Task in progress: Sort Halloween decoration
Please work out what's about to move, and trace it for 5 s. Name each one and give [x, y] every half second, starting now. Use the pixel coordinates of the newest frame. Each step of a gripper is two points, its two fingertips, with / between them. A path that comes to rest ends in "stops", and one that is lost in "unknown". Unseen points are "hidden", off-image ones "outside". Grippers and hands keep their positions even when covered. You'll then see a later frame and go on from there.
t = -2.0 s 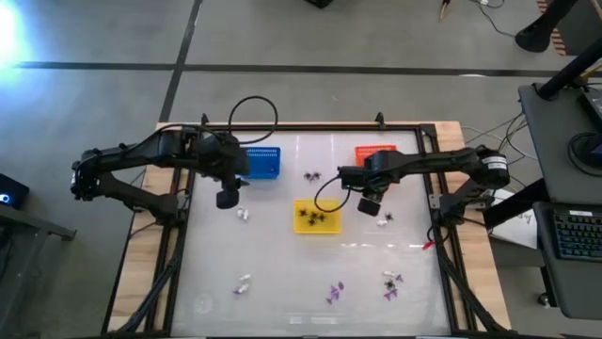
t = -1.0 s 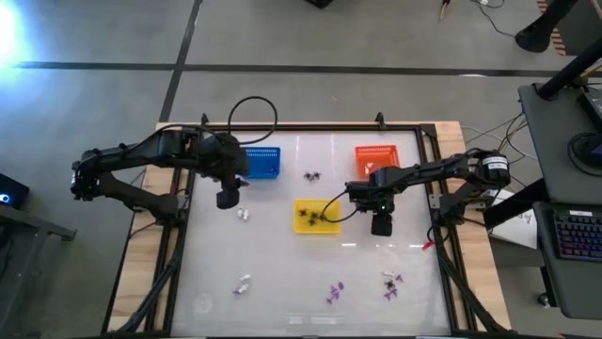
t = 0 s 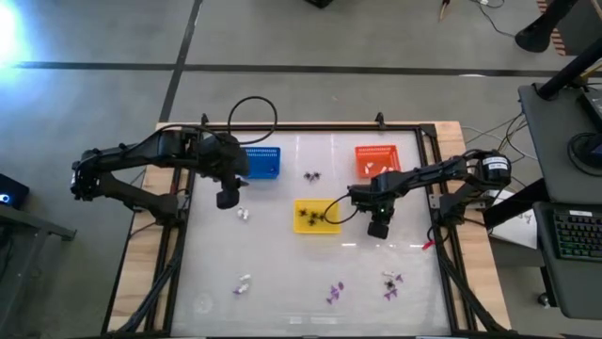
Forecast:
robot's right gripper: [379, 221]/[380, 221] [362, 207]/[362, 206] [365, 182]/[365, 182] [368, 161]/[368, 161] [374, 163]/[375, 162] [371, 162]/[374, 160] [367, 155]/[373, 151] [348, 156]/[352, 151] [328, 161]/[332, 156] [319, 173]/[323, 168] [314, 176]/[318, 171]

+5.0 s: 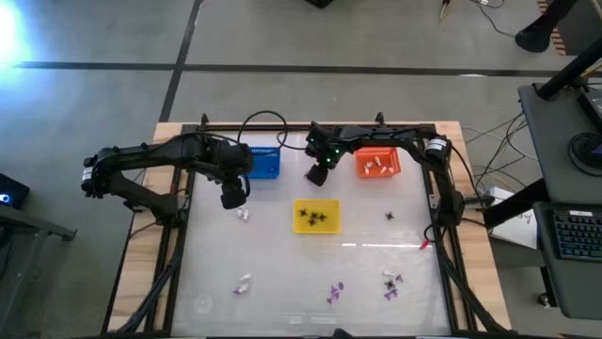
robot's left gripper: [237, 177]/[239, 183] [237, 177]/[239, 183] [237, 177]/[239, 183] [237, 177]/[239, 183] [236, 177]/[238, 184] [231, 178]/[232, 185] [230, 178]/[231, 185] [225, 179]/[226, 186] [231, 176]/[231, 183] stops
robot's right gripper: [314, 176]/[318, 171] [318, 176]/[322, 171] [321, 174]/[321, 173] [324, 172]/[324, 171] [323, 187]/[323, 187] [322, 211]/[322, 211] [322, 217]/[323, 215] [320, 225]/[325, 220] [336, 239]/[341, 232] [352, 256]/[358, 250] [373, 282]/[381, 278]

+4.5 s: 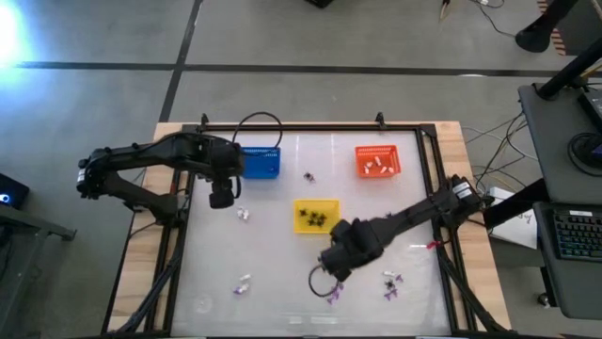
robot's left gripper: [230, 175]/[231, 182] [228, 174]/[229, 181] [228, 174]/[229, 181] [228, 182]/[229, 189] [228, 182]/[229, 189] [228, 182]/[229, 189] [228, 182]/[229, 189] [226, 182]/[227, 189] [222, 180]/[223, 187] [217, 178]/[218, 186] [217, 176]/[218, 183]
robot's right gripper: [352, 256]/[358, 250] [373, 282]/[381, 278] [379, 296]/[388, 294] [383, 297]/[391, 296] [381, 298]/[389, 297] [383, 298]/[386, 297] [386, 298]/[386, 298] [376, 296]/[376, 296] [356, 268]/[356, 268] [329, 226]/[329, 226] [313, 199]/[313, 199]

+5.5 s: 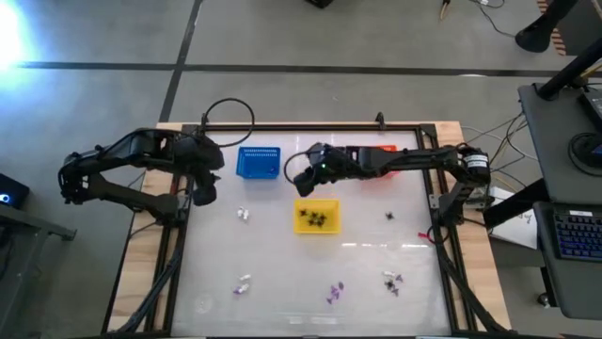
robot's left gripper: [218, 170]/[219, 177] [220, 161]/[222, 168] [218, 155]/[221, 162] [218, 155]/[222, 162] [218, 156]/[222, 162] [218, 156]/[222, 162] [218, 156]/[222, 163] [225, 158]/[228, 165] stops
robot's right gripper: [301, 175]/[301, 174] [292, 150]/[292, 150] [278, 151]/[278, 151] [268, 157]/[268, 157] [267, 163]/[267, 163] [267, 163]/[267, 162] [269, 162]/[270, 161] [292, 157]/[293, 153] [303, 167]/[305, 161] [306, 177]/[308, 173] [306, 179]/[308, 175]

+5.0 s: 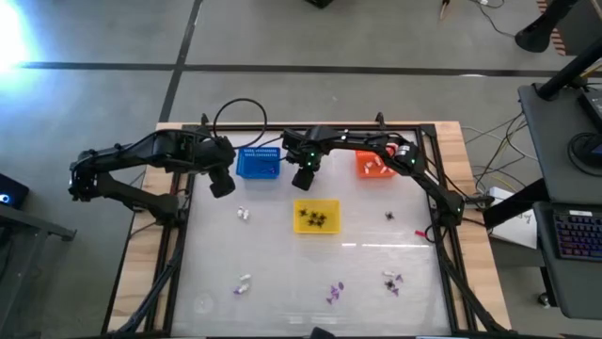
robot's left gripper: [224, 159]/[228, 165] [224, 159]/[228, 165] [222, 159]/[225, 166] [218, 159]/[221, 166] [215, 158]/[218, 166] [212, 157]/[215, 165] stops
robot's right gripper: [306, 179]/[308, 175] [306, 175]/[306, 175] [308, 173]/[308, 173] [305, 187]/[305, 187] [298, 185]/[299, 183] [287, 189]/[290, 182] [288, 195]/[291, 189] [289, 200]/[292, 194] stops

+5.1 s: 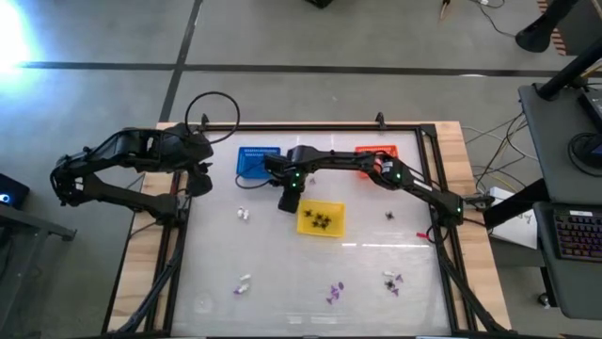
robot's left gripper: [208, 156]/[211, 163] [208, 156]/[211, 163] [208, 156]/[211, 163] [207, 155]/[210, 163] [205, 155]/[208, 162] [203, 155]/[206, 162] [211, 160]/[214, 167] [216, 202]/[217, 208] [219, 224]/[219, 230] [228, 221]/[229, 227] [234, 212]/[236, 219]
robot's right gripper: [292, 199]/[292, 198] [292, 194]/[292, 194] [296, 188]/[296, 188] [310, 203]/[310, 203] [311, 212]/[311, 212] [312, 217]/[313, 213] [314, 214]/[318, 208] [324, 196]/[330, 190] [325, 198]/[331, 192] stops

